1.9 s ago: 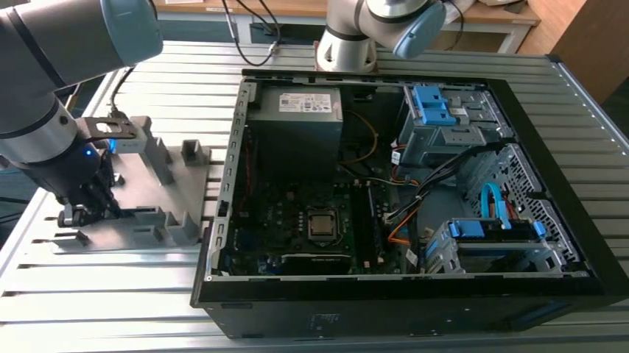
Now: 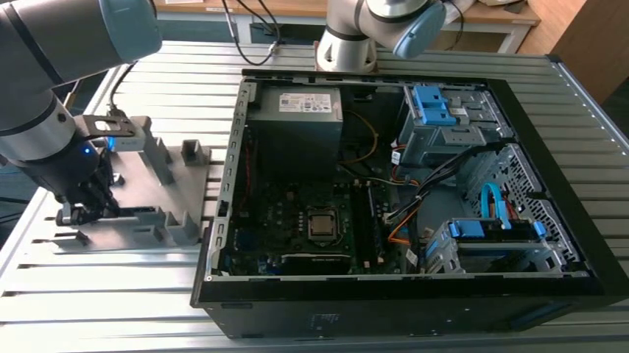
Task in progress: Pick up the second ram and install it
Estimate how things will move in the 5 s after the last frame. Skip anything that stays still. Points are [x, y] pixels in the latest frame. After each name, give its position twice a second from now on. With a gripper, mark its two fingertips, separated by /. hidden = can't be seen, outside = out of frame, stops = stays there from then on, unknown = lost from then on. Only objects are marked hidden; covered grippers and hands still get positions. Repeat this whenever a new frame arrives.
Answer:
RAM stick: [108, 213] [106, 211] [104, 209] [102, 207] [100, 206] [98, 204] [97, 202] [95, 200] [94, 198] [92, 195] [90, 194]
gripper: [110, 213]/[110, 215] [108, 211]/[108, 213] [107, 209]/[106, 212] [106, 207]/[105, 210] [104, 205]/[103, 207] [102, 203]/[101, 205] [100, 201]/[99, 204] [99, 199]/[98, 202] [97, 197]/[96, 199] [95, 195]/[94, 197] [93, 193]/[92, 195]

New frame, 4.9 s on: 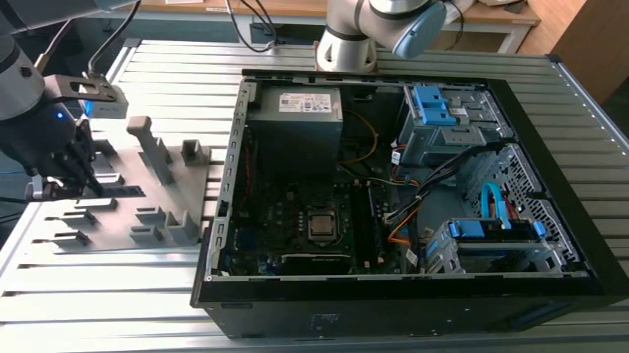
RAM stick: [90, 194] [88, 191] [86, 188] [84, 185] [82, 183] [80, 180] [77, 178] [75, 175] [73, 172] [70, 169] [68, 165]
gripper: [93, 193]/[92, 196] [91, 191]/[90, 193] [89, 188]/[88, 191] [87, 185]/[86, 188] [84, 183]/[83, 185] [82, 180]/[81, 182] [80, 177]/[79, 180] [78, 175]/[77, 177] [75, 171]/[74, 174] [72, 168]/[71, 171] [69, 164]/[68, 167]

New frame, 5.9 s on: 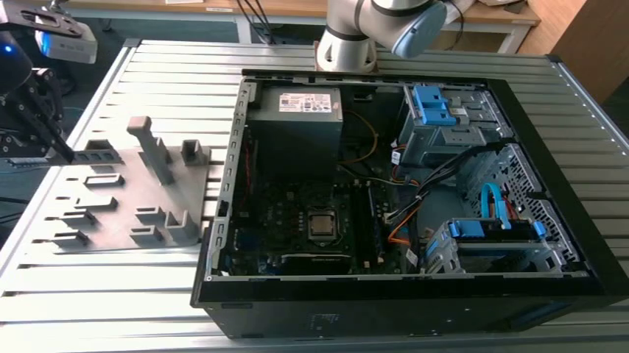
RAM stick: [63, 159] [60, 155] [57, 152] [54, 149] [49, 143] [44, 138] [39, 133] [36, 129] [34, 125] stops
gripper: [64, 158]/[62, 161] [61, 155]/[60, 158] [58, 151]/[56, 154] [55, 148]/[53, 150] [50, 143]/[49, 145] [46, 137]/[44, 140] [41, 131]/[39, 134] [38, 127]/[36, 130] [33, 121]/[31, 124] stops

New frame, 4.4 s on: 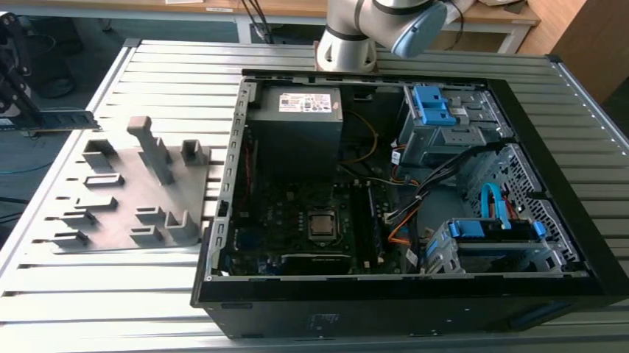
RAM stick: [31, 122] [34, 122] [42, 122] [54, 122] [63, 122] [72, 122] [82, 122] [88, 123] [93, 123] [99, 123] [104, 123]
gripper: [32, 121]/[31, 123] [34, 121]/[32, 123] [45, 121]/[43, 124] [57, 121]/[56, 124] [68, 121]/[66, 124] [77, 122]/[75, 124] [85, 122]/[84, 125] [92, 122]/[91, 125] [97, 122]/[96, 125] [103, 122]/[101, 125] [108, 122]/[107, 125]

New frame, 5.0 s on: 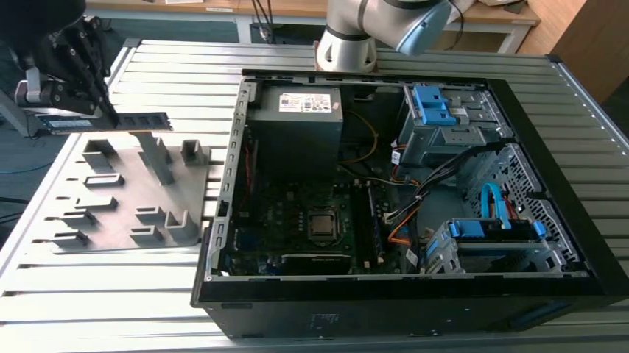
RAM stick: [104, 123] [109, 123] [114, 123] [119, 123] [123, 123] [128, 123] [134, 123] [139, 123] [145, 124] [153, 124] [159, 124]
gripper: [108, 122]/[107, 125] [114, 122]/[113, 125] [118, 122]/[117, 125] [122, 122]/[121, 125] [127, 122]/[126, 125] [132, 123]/[131, 125] [138, 123]/[137, 126] [143, 123]/[142, 126] [148, 123]/[147, 126] [155, 124]/[154, 126] [161, 124]/[160, 127]

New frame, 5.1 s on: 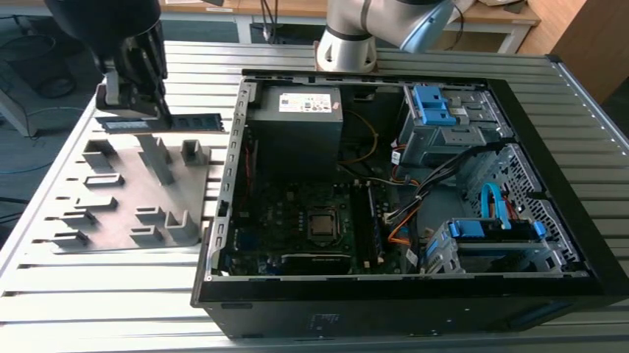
RAM stick: [160, 124] [166, 124] [171, 124] [178, 124] [184, 124] [190, 124] [196, 125] [202, 125] [207, 125] [214, 126] [219, 126]
gripper: [162, 124]/[162, 127] [169, 124]/[168, 127] [174, 124]/[173, 127] [179, 124]/[179, 127] [185, 124]/[184, 127] [191, 125]/[191, 127] [198, 125]/[197, 128] [203, 125]/[203, 128] [209, 125]/[209, 128] [215, 126]/[214, 129] [223, 127]/[223, 130]

